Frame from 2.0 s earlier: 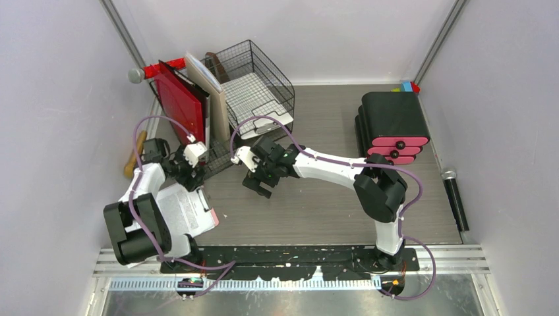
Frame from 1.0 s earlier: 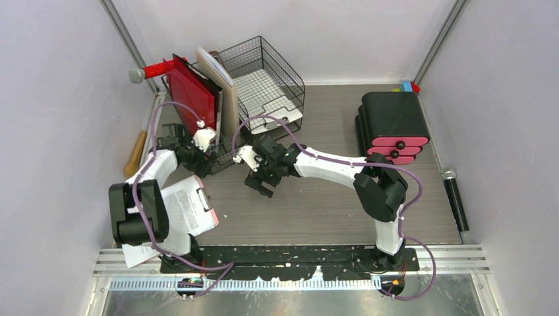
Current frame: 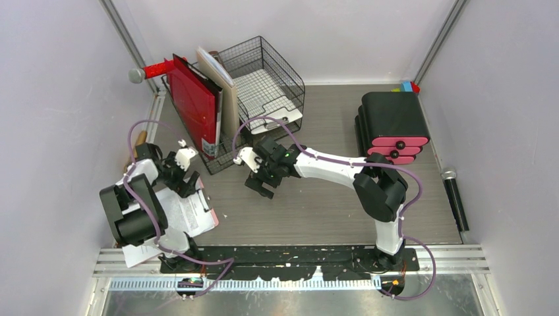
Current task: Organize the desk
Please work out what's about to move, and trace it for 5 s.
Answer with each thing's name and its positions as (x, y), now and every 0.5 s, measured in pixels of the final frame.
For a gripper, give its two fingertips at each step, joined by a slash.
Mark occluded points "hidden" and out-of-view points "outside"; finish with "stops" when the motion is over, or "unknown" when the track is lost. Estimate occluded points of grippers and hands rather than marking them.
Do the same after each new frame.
pink clipboard with printed paper: (173, 213) (170, 216) (174, 213) (192, 207) (205, 206) (207, 207) (209, 207) (223, 210) (244, 212) stops
robot's left gripper: (180, 177)/(196, 191) (186, 176)/(199, 195) (202, 182)/(211, 204) (222, 186)/(228, 208) (234, 179)/(243, 199) (227, 175)/(236, 198) (229, 192)/(234, 216) (252, 189)/(254, 214) (282, 183)/(281, 208) (276, 178)/(275, 203) (226, 166)/(235, 191)
robot's right gripper: (263, 195)/(271, 174) (263, 194)/(271, 174) (272, 189)/(280, 168) (288, 188)/(296, 168) (300, 190)/(309, 170) (300, 195)/(308, 176) (301, 196)/(309, 177) (302, 191)/(312, 173) (314, 176)/(329, 166) (307, 182)/(320, 176) (307, 196)/(315, 190)

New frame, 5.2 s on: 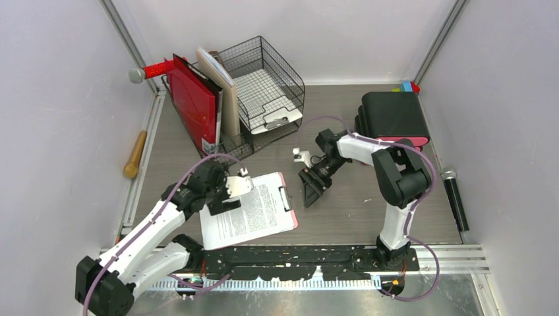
robot's left gripper: (215, 177)/(223, 202) (187, 193)/(198, 216) (186, 193)/(198, 215) (187, 192)/(199, 213) (189, 189)/(201, 211) (189, 189)/(201, 211) (189, 189)/(202, 210) (191, 189)/(204, 210) (194, 185)/(208, 205) (194, 181)/(208, 200) (193, 180)/(209, 199)
robot's right gripper: (306, 205)/(312, 198) (301, 217)/(306, 208) (293, 215)/(302, 209) (280, 190)/(292, 191) (273, 178)/(284, 179) (273, 173)/(284, 178) (274, 170)/(286, 174) (270, 167)/(281, 172) (266, 172)/(275, 179) (285, 157)/(296, 161) (302, 202)/(308, 190)

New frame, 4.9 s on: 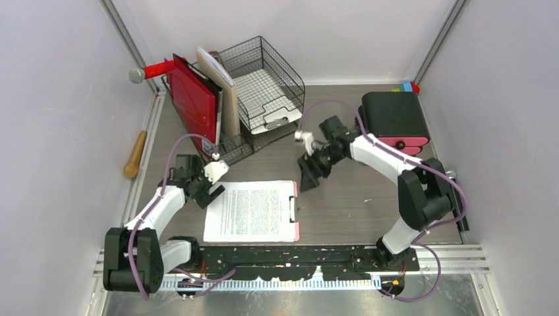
robot's left gripper: (193, 181)/(209, 199) (192, 180)/(209, 197) (192, 179)/(210, 196) (192, 180)/(210, 197) (203, 185)/(216, 206) (219, 190)/(227, 213) (203, 175)/(221, 194) (180, 180)/(202, 194) (176, 184)/(199, 193) (178, 185)/(199, 198) (177, 184)/(197, 199)
robot's right gripper: (301, 191)/(308, 181) (306, 233)/(304, 213) (300, 239)/(294, 218) (297, 239)/(291, 219) (301, 216)/(301, 196) (307, 196)/(312, 179) (297, 224)/(296, 204) (289, 224)/(287, 205) (292, 205)/(294, 189) (303, 191)/(311, 176) (295, 182)/(309, 177)

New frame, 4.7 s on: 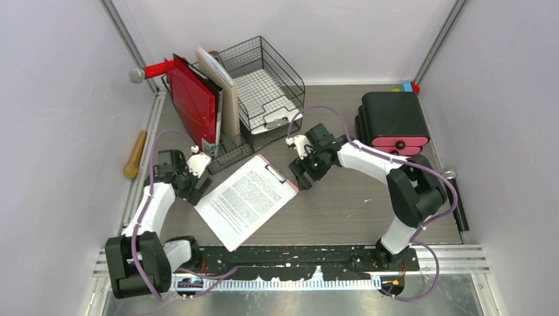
pink clipboard with printed paper: (245, 203) (246, 203) (246, 203) (247, 202) (249, 200) (253, 195) (262, 186) (275, 170) (286, 150) (281, 114) (281, 115)
robot's left gripper: (178, 184)/(198, 197) (171, 188)/(192, 202) (176, 198)/(194, 214) (182, 196)/(199, 213) (186, 191)/(202, 209) (186, 190)/(203, 208) (187, 192)/(205, 209) (198, 169)/(217, 184) (211, 157)/(229, 166) (222, 145)/(236, 149) (237, 133)/(246, 137)
robot's right gripper: (300, 188)/(313, 177) (291, 186)/(303, 185) (287, 186)/(298, 188) (284, 186)/(294, 189) (279, 182)/(286, 187) (278, 184)/(280, 185) (290, 174)/(291, 175) (312, 167)/(313, 167) (320, 144)/(321, 144) (319, 114)/(319, 116) (318, 117)/(318, 119)

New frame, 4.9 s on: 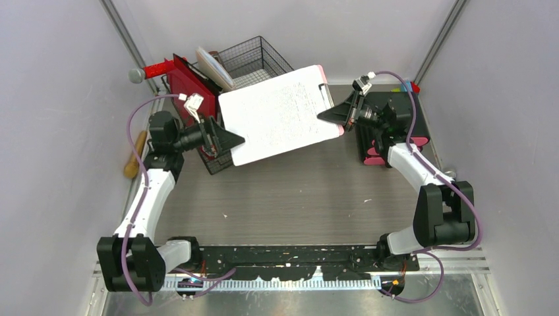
pink clipboard with printed paper: (281, 114) (281, 122) (280, 129) (281, 133) (287, 132) (293, 130) (296, 129) (297, 128) (300, 130) (303, 132) (308, 135)
red binder: (194, 103) (194, 103) (194, 103) (194, 103) (194, 103) (194, 103) (194, 103) (194, 103) (193, 106) (192, 112) (191, 118)
tan notebook: (221, 90) (221, 90) (221, 90) (221, 90) (221, 90) (221, 90) (221, 90) (221, 90) (220, 92) (218, 97) (217, 102)
robot's left gripper: (235, 134)/(244, 138) (245, 132)/(247, 132) (247, 140)/(248, 140) (248, 145)/(248, 146) (248, 151)/(248, 151) (241, 145)/(250, 151) (191, 135)/(214, 140) (167, 128)/(191, 126) (171, 116)/(185, 113) (177, 121)/(182, 119) (176, 132)/(180, 130)
robot's right gripper: (318, 116)/(318, 118) (317, 127)/(317, 128) (316, 133)/(316, 136) (316, 137)/(316, 139) (316, 139)/(316, 140) (322, 134)/(322, 135) (330, 129)/(330, 130) (330, 130)/(330, 131) (331, 132)/(331, 133) (336, 131)/(336, 132) (342, 139)/(342, 141)

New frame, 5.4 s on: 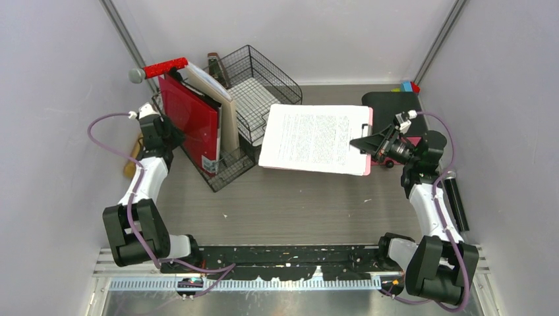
pink clipboard with printed paper: (316, 140) (317, 154) (317, 152) (317, 145) (318, 138) (320, 129) (312, 131) (312, 131) (319, 129) (324, 127) (325, 127)
red binder: (192, 120) (193, 121) (193, 121) (193, 121) (193, 121) (193, 121) (193, 121) (196, 123) (201, 125) stops
robot's left gripper: (175, 137)/(181, 132) (177, 147)/(188, 138) (177, 147)/(188, 138) (177, 148)/(188, 139) (177, 148)/(188, 139) (178, 150)/(189, 141) (184, 154)/(191, 149) (193, 159)/(197, 155) (199, 162)/(204, 159) stops
robot's right gripper: (351, 142)/(351, 144) (350, 153)/(349, 155) (350, 151)/(350, 153) (350, 145)/(350, 147) (351, 139)/(351, 141) (354, 130)/(353, 131) (344, 132)/(344, 134) (341, 137)/(342, 139) (350, 133)/(350, 135) (355, 132)/(355, 134) (356, 134)/(355, 135)

